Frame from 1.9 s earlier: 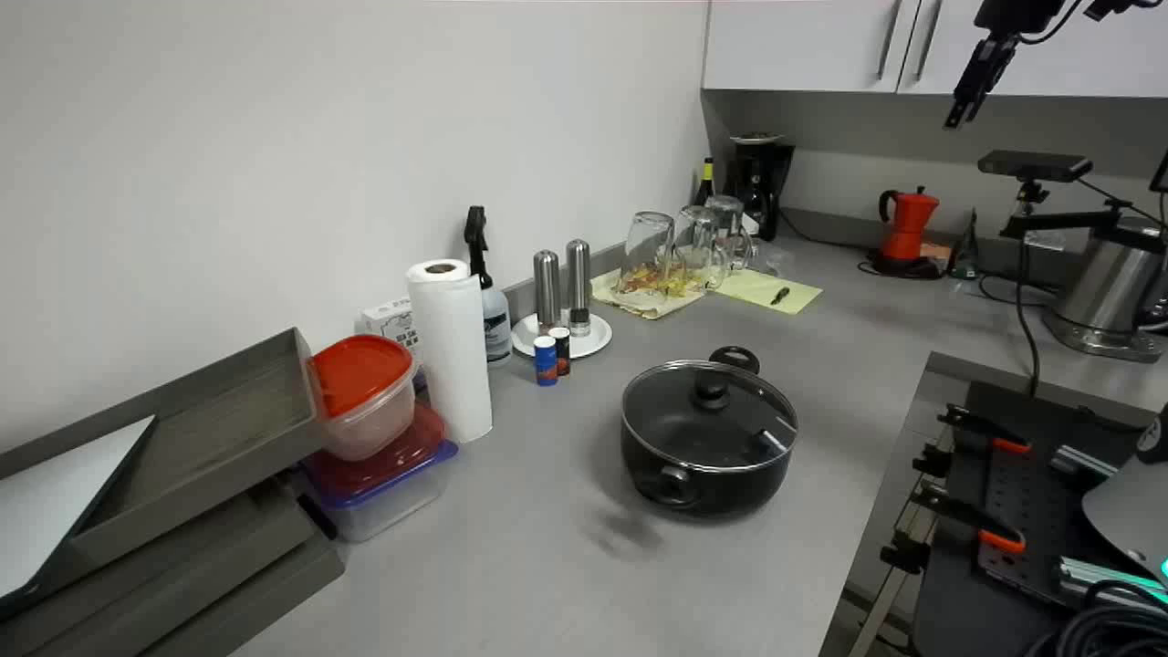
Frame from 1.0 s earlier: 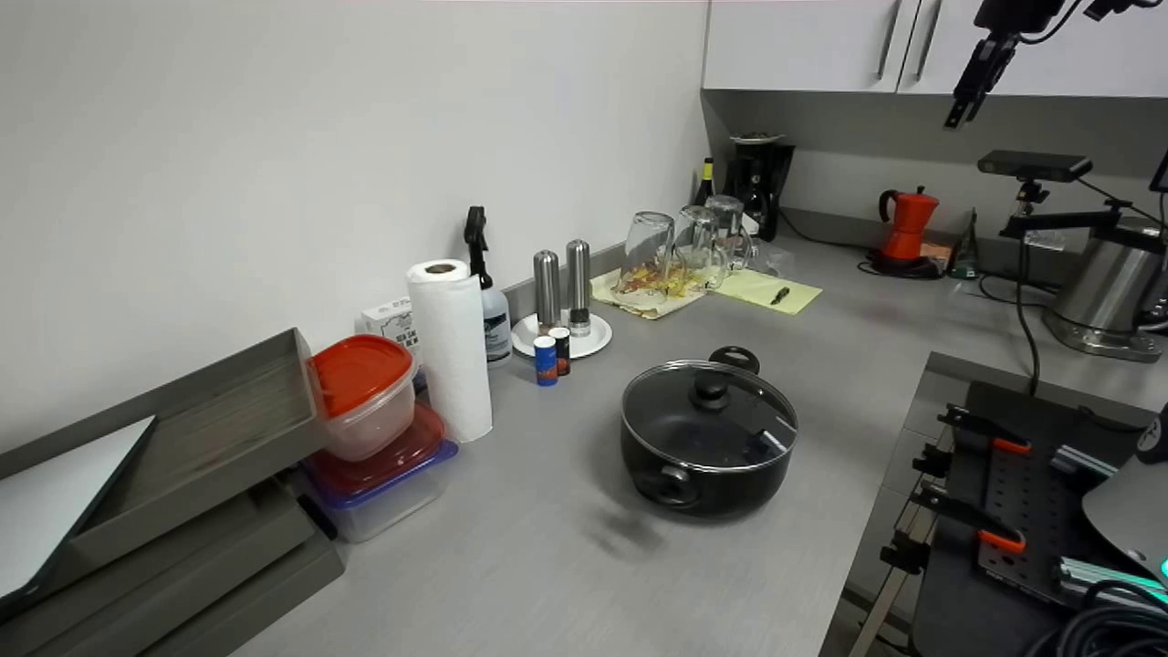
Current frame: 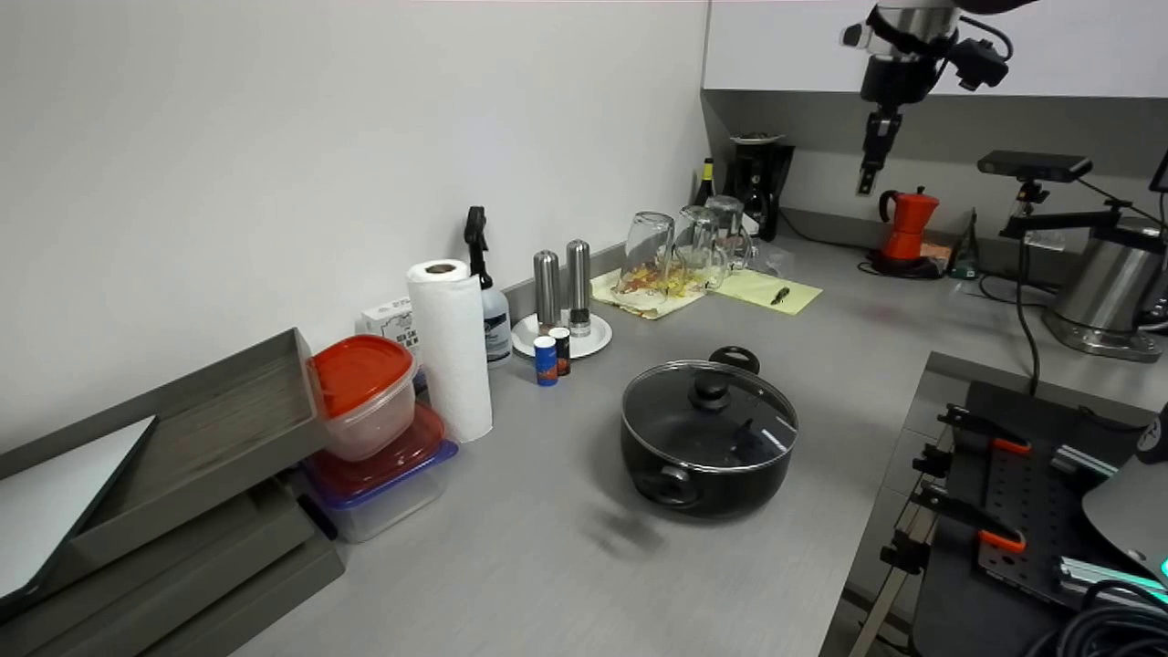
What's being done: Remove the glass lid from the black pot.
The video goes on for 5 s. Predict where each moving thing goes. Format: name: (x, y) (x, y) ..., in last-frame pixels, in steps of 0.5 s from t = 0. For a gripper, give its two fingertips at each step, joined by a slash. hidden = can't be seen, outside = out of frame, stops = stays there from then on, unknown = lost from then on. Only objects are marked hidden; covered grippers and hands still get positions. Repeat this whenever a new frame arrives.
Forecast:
glass lid with black knob: (710, 412) (710, 412) (710, 412) (710, 412) (710, 412) (710, 412) (708, 416) (705, 416) (689, 394) (672, 406) (657, 476)
gripper: (865, 173)/(860, 195) (797, 232)/(802, 260) (745, 278)/(755, 308) (715, 314)/(728, 345) (708, 342)/(727, 374) (710, 369)/(734, 403) (708, 382)/(724, 404) (707, 382)/(720, 400) (694, 358)/(708, 377) (671, 358)/(690, 379) (650, 411)/(680, 434)

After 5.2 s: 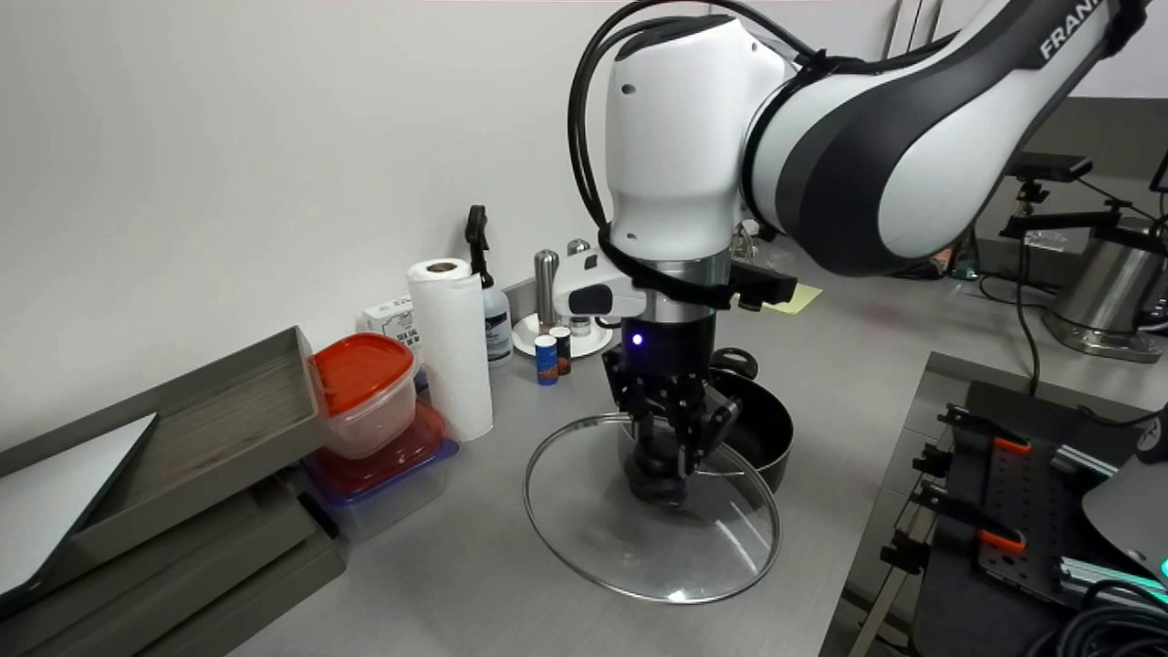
glass lid with black knob: (652, 504) (686, 599) (708, 653) (696, 649) (691, 652) (689, 655) (661, 648) (638, 642) stops
gripper: (643, 441)/(679, 465) (658, 533)/(706, 554) (672, 594)/(726, 612) (663, 595)/(713, 612) (661, 609)/(706, 625) (660, 620)/(705, 636) (630, 613)/(672, 632) (621, 609)/(662, 630) (619, 605)/(661, 626) (617, 591)/(690, 630) (588, 578)/(663, 621)

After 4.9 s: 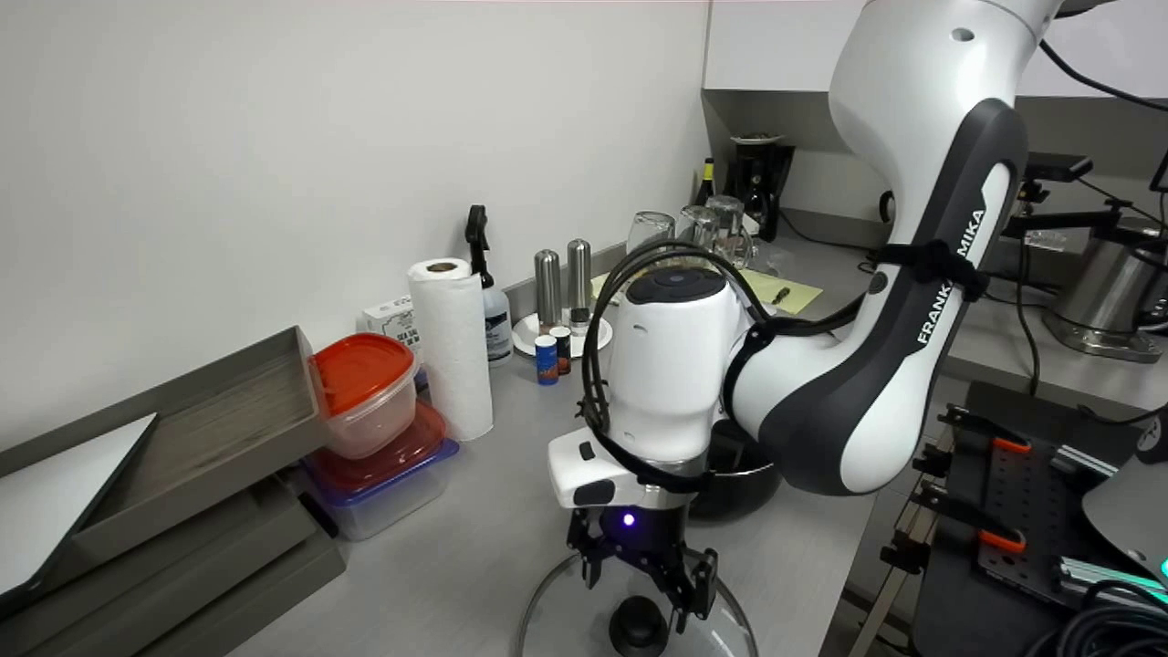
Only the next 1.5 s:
gripper: (595, 583)/(670, 625) (556, 533)/(629, 581) (536, 452)/(600, 504) (565, 360)/(611, 410)

